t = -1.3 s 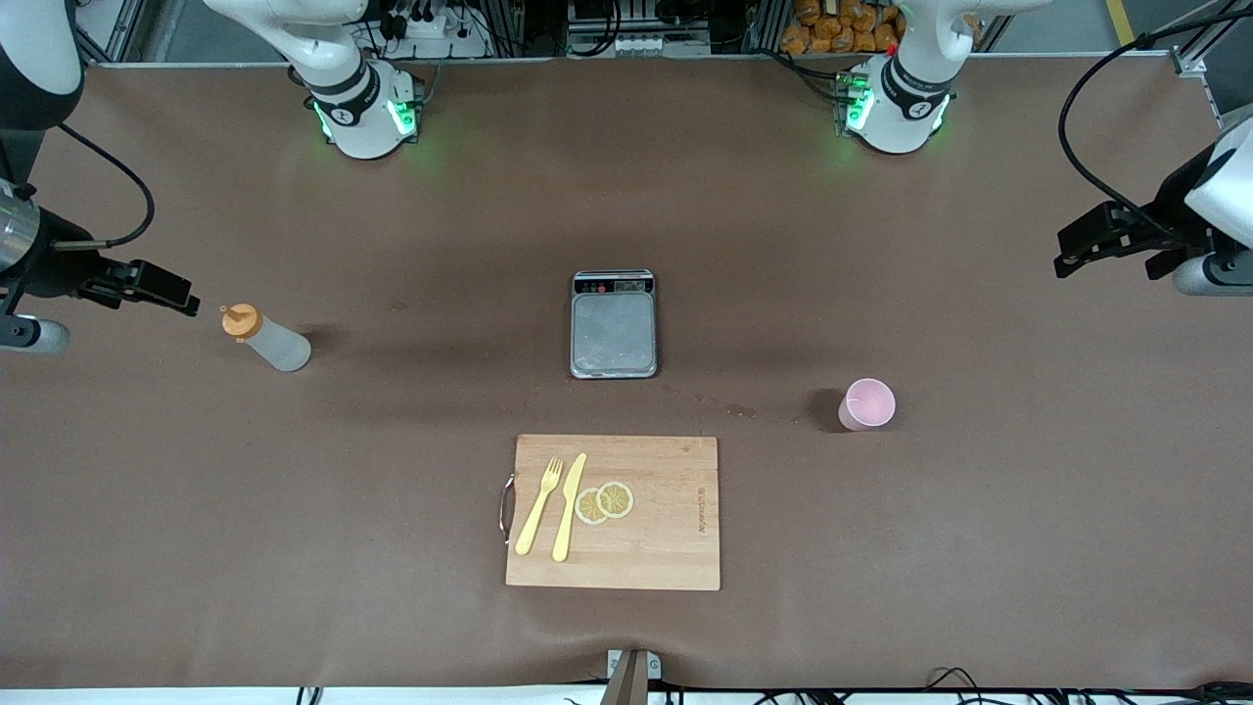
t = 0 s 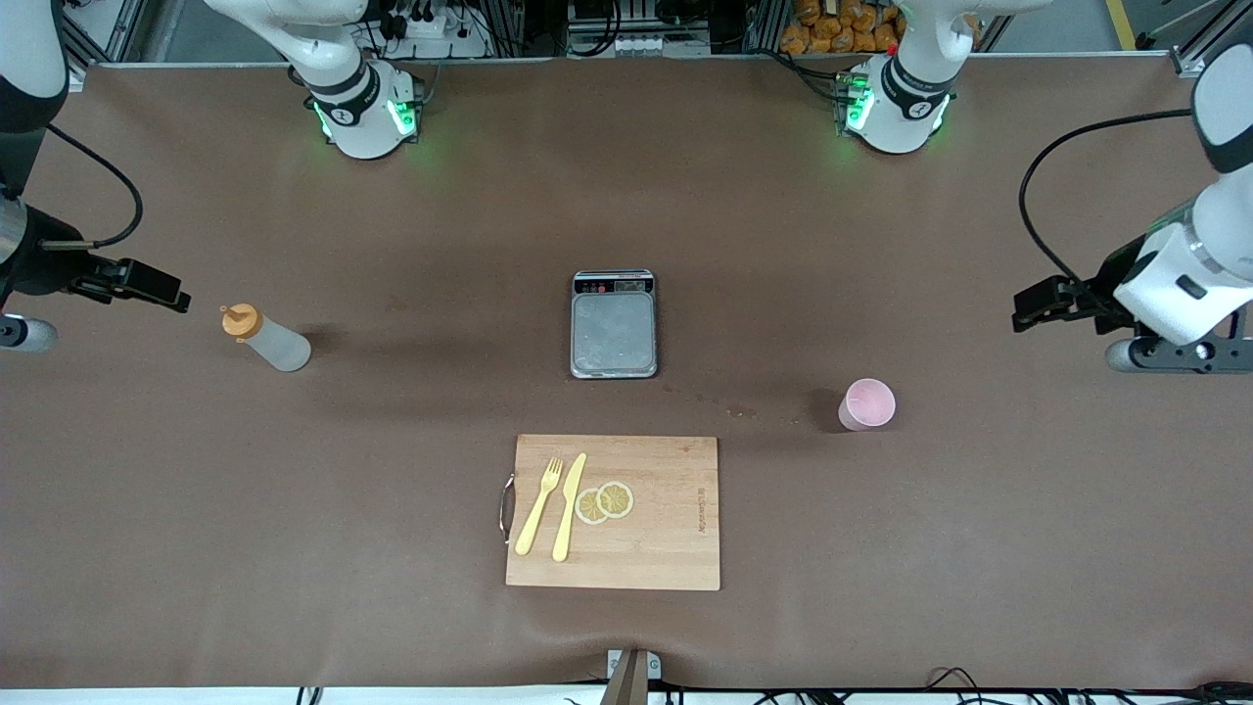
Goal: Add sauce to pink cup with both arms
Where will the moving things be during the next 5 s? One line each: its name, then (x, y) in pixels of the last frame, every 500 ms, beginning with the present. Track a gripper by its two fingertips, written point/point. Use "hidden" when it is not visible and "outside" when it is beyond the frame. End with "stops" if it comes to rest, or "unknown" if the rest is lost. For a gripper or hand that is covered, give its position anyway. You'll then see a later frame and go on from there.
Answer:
pink cup: (865, 405) (865, 405) (865, 405) (865, 405) (865, 405) (865, 405) (865, 400) (851, 396) (810, 385) (718, 360) (626, 335)
robot's left gripper: (1020, 324)/(1096, 325) (959, 357)/(1021, 357) (918, 402)/(973, 395) (882, 414)/(936, 409) (861, 399)/(916, 398) (859, 394)/(912, 394) (868, 396)/(888, 395) (878, 406)/(881, 406) (822, 388)/(825, 388) (715, 348)/(718, 348) (624, 334)/(627, 334)
robot's right gripper: (114, 296)/(184, 305) (86, 301)/(153, 314) (64, 307)/(119, 327) (91, 304)/(124, 331) (138, 316)/(143, 352) (194, 329)/(191, 374) (231, 332)/(228, 380) (250, 323)/(249, 370) (259, 324)/(258, 372) (271, 331)/(271, 364) (281, 327)/(282, 359)

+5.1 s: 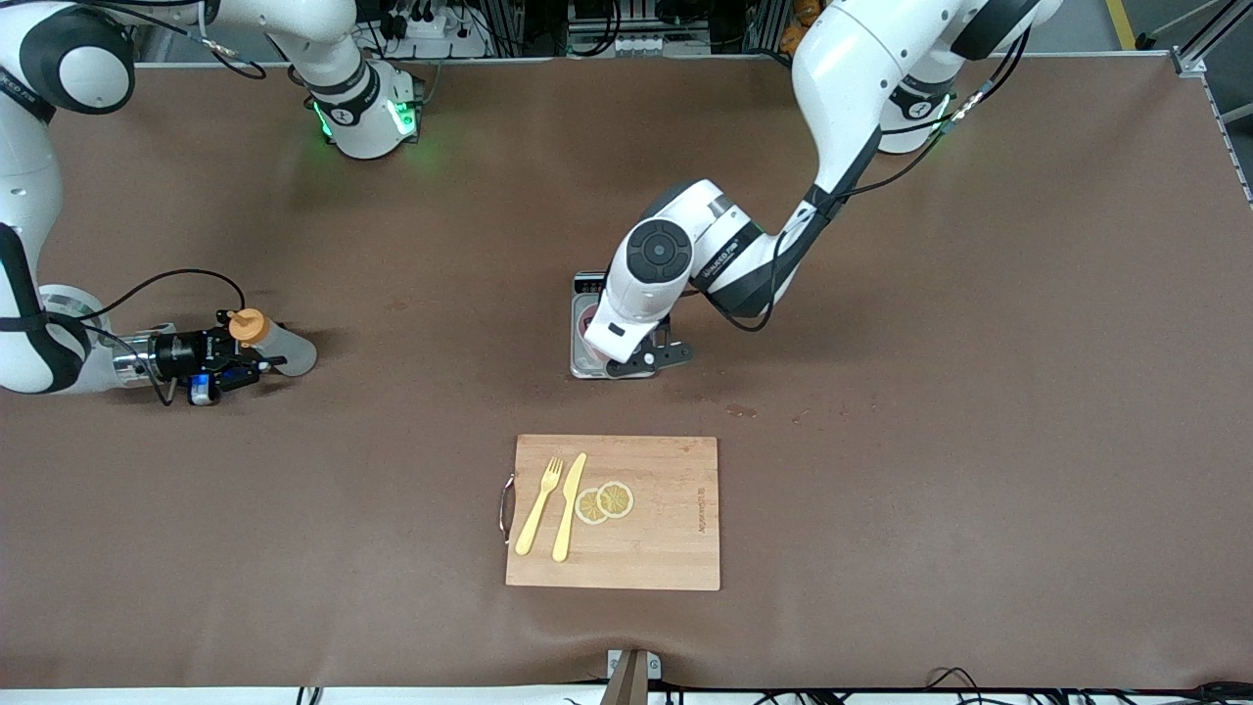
sauce bottle with orange cap: (276, 343) (273, 352) (271, 362) (268, 372) (313, 374) (379, 369) (443, 359) (501, 346) (534, 338) (524, 342) (514, 345)
robot's left gripper: (618, 332)/(620, 332) (620, 333)/(623, 332) (610, 336)/(634, 330) (633, 360)/(688, 346) (701, 394)/(759, 374) (861, 420)/(922, 396) (967, 390)/(1036, 376) (1019, 325)/(1097, 319) (1012, 280)/(1094, 285) (1039, 267)/(1119, 270) (1037, 256)/(1119, 259)
robot's right gripper: (283, 328)/(283, 358) (285, 336)/(285, 356) (274, 348)/(276, 370) (278, 359)/(281, 382) (322, 363)/(326, 389) (377, 360)/(380, 387) (441, 349)/(444, 376) (492, 334)/(494, 360) (507, 331)/(509, 355) (500, 331)/(503, 355) (486, 334)/(488, 357)

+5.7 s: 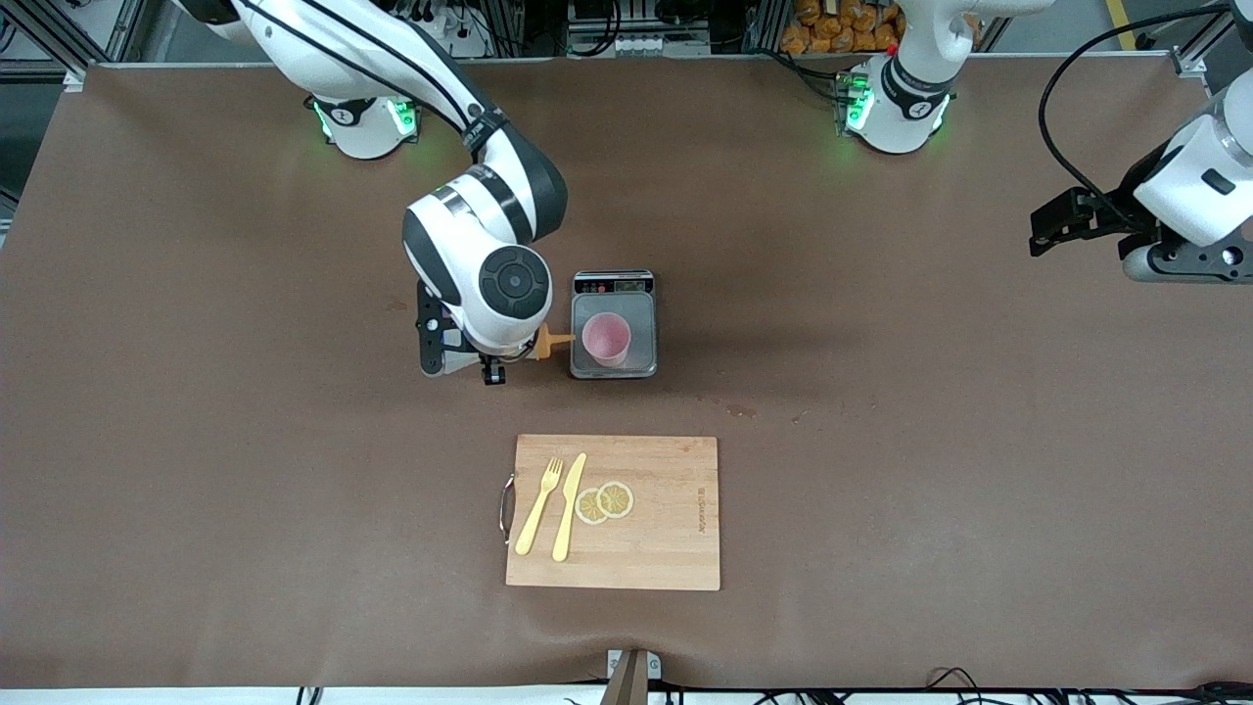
sauce bottle with orange cap: (513, 347) (519, 349) (500, 362) (478, 364) (420, 372) (338, 369) (266, 364) (266, 363) (267, 362) (275, 363) (277, 366)
robot's right gripper: (483, 335)/(485, 359) (492, 337)/(493, 360) (474, 349)/(475, 374) (455, 352)/(455, 379) (415, 359)/(416, 386) (336, 353)/(341, 380) (272, 351)/(276, 377) (256, 353)/(258, 376) (275, 350)/(276, 372) stops

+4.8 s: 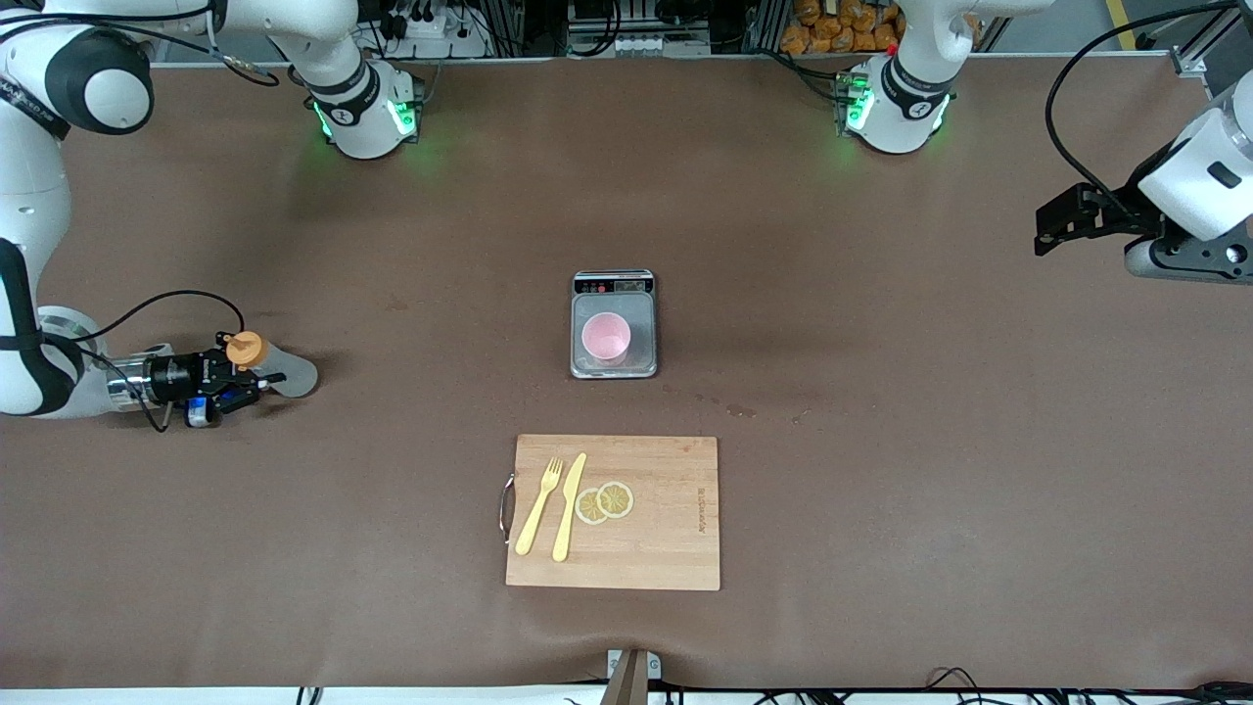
robot's right gripper: (283, 354)/(283, 375) (272, 348)/(273, 390) (228, 349)/(233, 397) (211, 348)/(232, 391) (183, 334)/(210, 375) (201, 316)/(255, 347) (165, 320)/(224, 329) (91, 316)/(165, 322) (88, 304)/(166, 310) stops

